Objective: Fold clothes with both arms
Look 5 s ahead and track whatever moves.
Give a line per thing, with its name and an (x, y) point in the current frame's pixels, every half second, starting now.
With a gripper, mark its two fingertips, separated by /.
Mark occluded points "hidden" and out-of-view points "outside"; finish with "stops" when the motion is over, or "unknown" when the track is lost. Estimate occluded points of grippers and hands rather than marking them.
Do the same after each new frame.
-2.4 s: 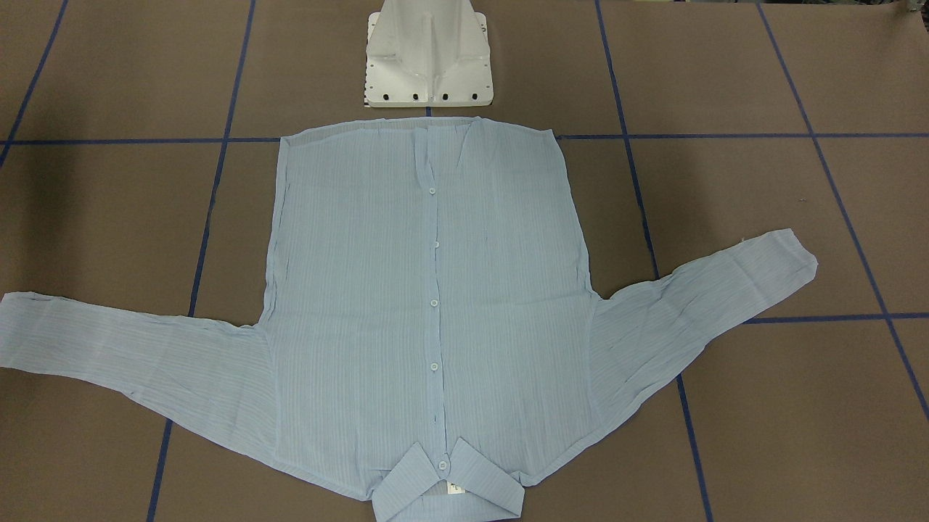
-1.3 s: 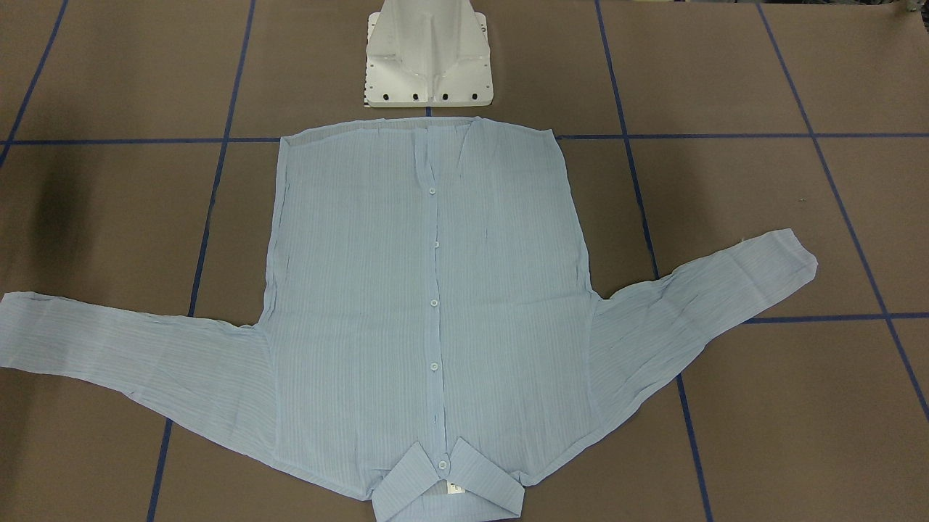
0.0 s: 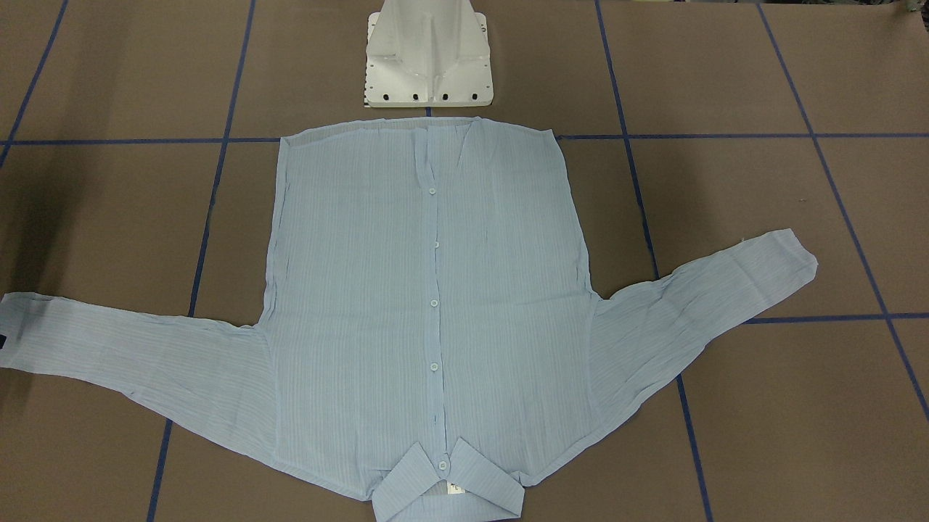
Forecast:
light blue button-up shirt: (424, 316) (424, 316) (424, 316) (425, 316) (426, 316) (435, 316) (449, 316) (455, 315) stops
robot's left gripper: outside outside outside outside outside outside outside outside outside outside outside/(902, 222)
robot's right gripper: (3, 344)/outside (2, 351)/outside outside outside outside (105, 350)/(105, 350) (297, 361)/(297, 360) (437, 381)/(436, 381) (491, 369)/(491, 369) (523, 354)/(504, 346) (571, 332)/(518, 314)

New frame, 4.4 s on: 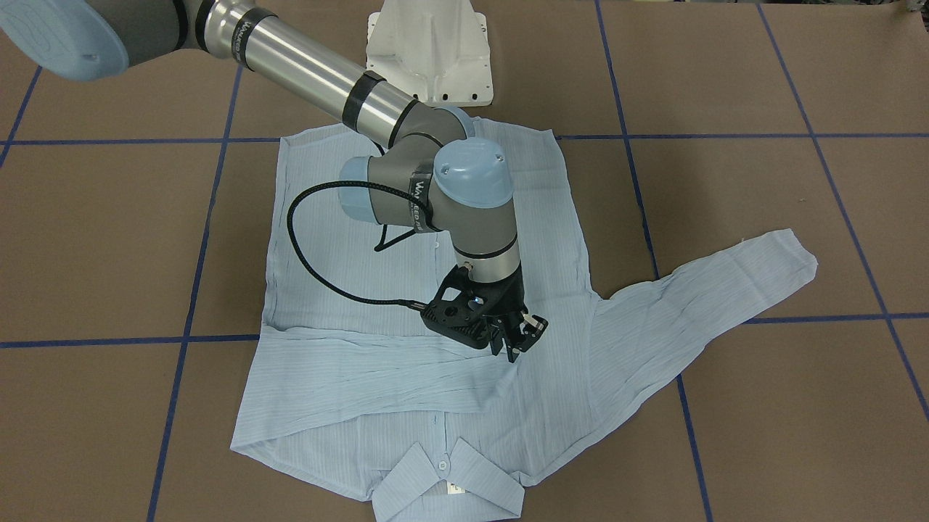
robot's left gripper: outside outside/(915, 223) (896, 236)/(846, 227) (846, 243)/(801, 234) (830, 247)/(786, 239) (831, 255)/(791, 247) (828, 262)/(790, 255) (829, 264)/(792, 257) (826, 265)/(794, 260) (807, 264)/(806, 264) (792, 267)/(792, 267)
robot's right gripper: (510, 357)/(504, 355) (567, 335)/(516, 317) (568, 320)/(514, 305) (543, 315)/(490, 299) (524, 310)/(471, 294) (513, 311)/(462, 295) (508, 312)/(458, 295) (506, 312)/(456, 296) (506, 311)/(456, 294) stops

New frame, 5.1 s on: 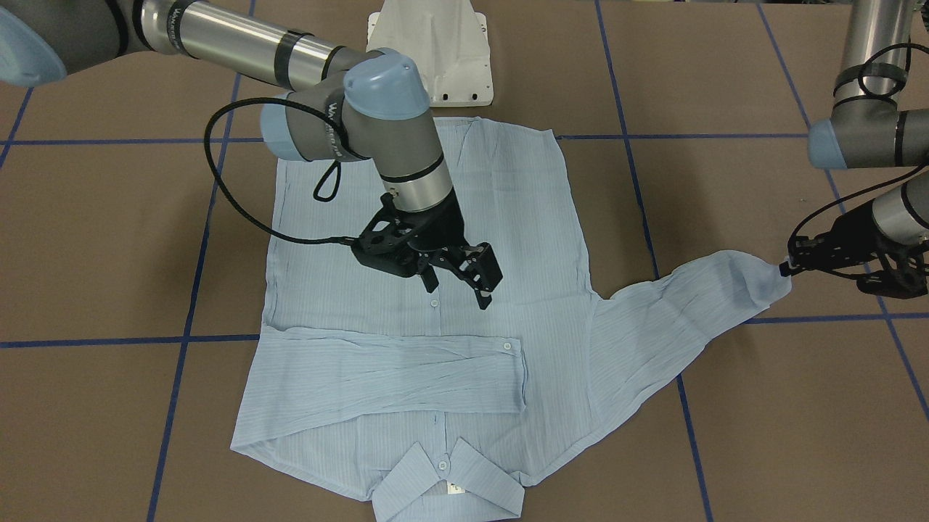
light blue button-up shirt: (456, 316) (447, 317) (438, 317) (429, 317) stops
robot's left gripper: (783, 271)/(782, 271) (660, 286)/(659, 286) (468, 257)/(467, 257) (386, 278)/(386, 278) (368, 298)/(367, 298) (349, 294)/(336, 295) (355, 267)/(309, 268) (404, 230)/(364, 227) (447, 226)/(409, 220) (456, 229)/(418, 224) (457, 230)/(420, 225)
robot's right gripper: (485, 306)/(435, 291) (329, 297)/(282, 287) (235, 258)/(191, 248) (189, 219)/(148, 211) (189, 222)/(148, 214) (189, 225)/(148, 216) (214, 220)/(172, 212) (281, 185)/(245, 175) (309, 140)/(278, 129) (302, 144)/(272, 132) (296, 150)/(272, 139)

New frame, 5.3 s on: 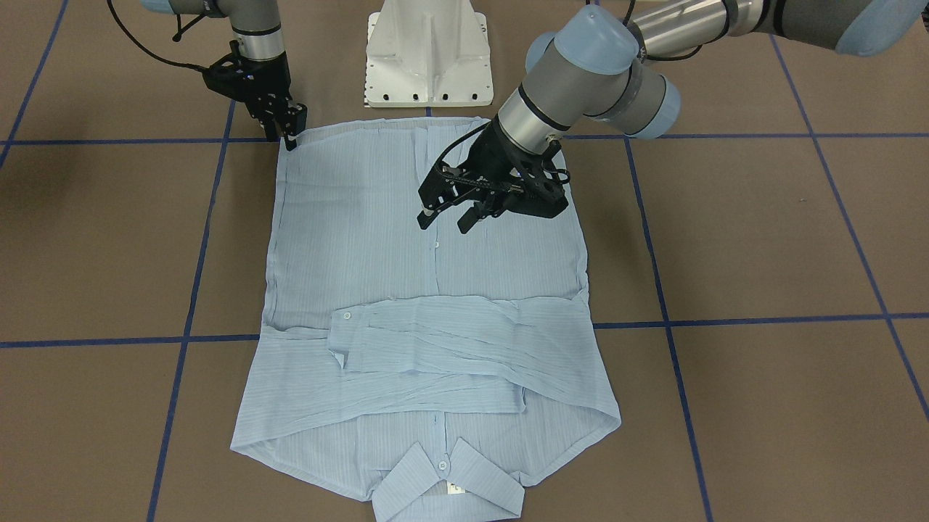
robot's left gripper: (458, 231)/(421, 226) (459, 230)/(421, 225) (471, 228)/(435, 224) (518, 170)/(486, 172) (563, 140)/(533, 146) (567, 140)/(541, 148) (563, 137)/(538, 144) (560, 133)/(537, 140) (551, 136)/(544, 138) (542, 126)/(542, 126) (538, 93)/(538, 93)
robot's right gripper: (292, 151)/(274, 142) (288, 150)/(279, 146) (283, 149)/(283, 149) (279, 152)/(279, 152) (279, 152)/(279, 152) (279, 153)/(279, 153) (279, 154)/(279, 154) (278, 155)/(278, 155) (279, 155)/(279, 154) (288, 150)/(288, 150) (285, 133)/(285, 133)

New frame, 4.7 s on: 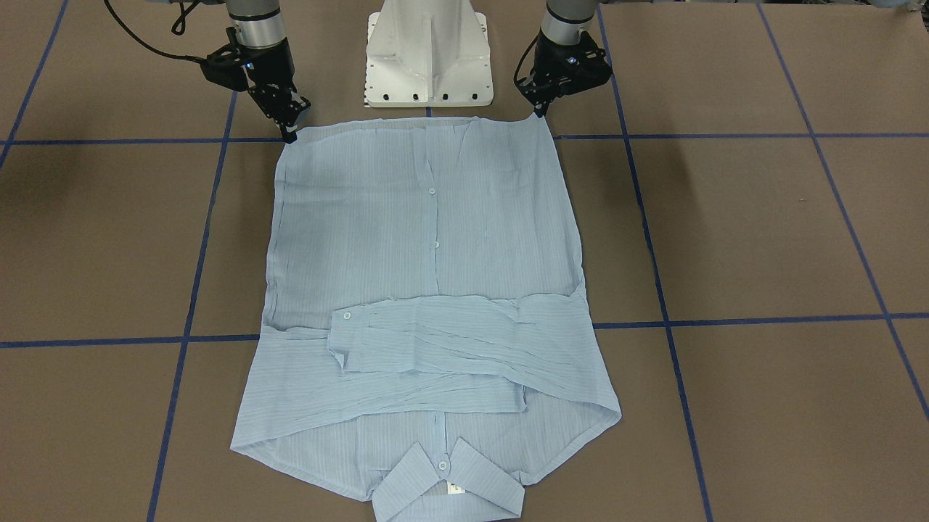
light blue button-up shirt: (427, 316) (426, 312) (425, 307) (426, 322) (427, 344) (428, 367) (428, 376) stops
robot's left gripper: (538, 116)/(538, 116) (538, 83)/(538, 83) (544, 105)/(544, 105) (572, 175)/(572, 175) (583, 267)/(583, 267) (598, 338)/(598, 338) (609, 381)/(609, 381) (613, 397)/(613, 397) (614, 404)/(614, 404) (625, 411)/(625, 411) (624, 415)/(624, 415)
robot's right gripper: (291, 143)/(291, 143) (274, 134)/(274, 134) (248, 147)/(248, 147) (252, 188)/(252, 187) (243, 272)/(242, 272) (232, 363)/(232, 363) (241, 411)/(241, 411) (239, 424)/(238, 423) (238, 429)/(238, 429) (238, 435)/(238, 435) (235, 437)/(235, 436)

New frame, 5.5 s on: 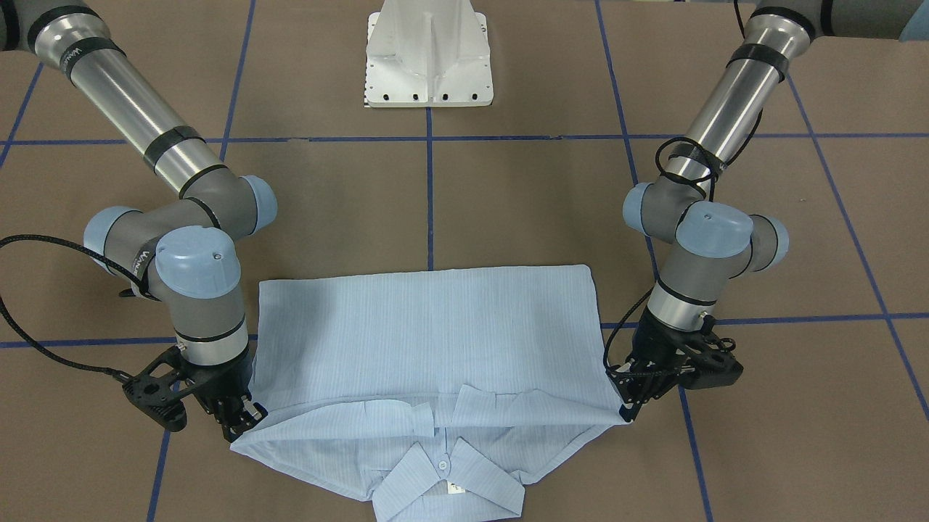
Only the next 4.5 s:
light blue button-up shirt: (430, 383) (430, 383) (430, 383) (430, 383) (430, 383) (430, 383) (429, 381) (417, 346) (392, 275) (367, 204)
robot's left gripper: (626, 419)/(625, 419) (630, 419)/(623, 420) (659, 426)/(630, 429) (666, 429)/(637, 432) (668, 428)/(638, 430) (669, 427)/(640, 429) (671, 427)/(642, 430) (666, 423)/(637, 425) (606, 349)/(581, 346) (567, 265)/(543, 262)
robot's right gripper: (234, 438)/(233, 438) (240, 443)/(230, 435) (269, 413)/(228, 387) (283, 316)/(248, 298) (281, 301)/(252, 283) (279, 299)/(254, 284) (277, 287)/(274, 285) (283, 213)/(283, 213) (313, 85)/(313, 85) (307, 37)/(300, 30)

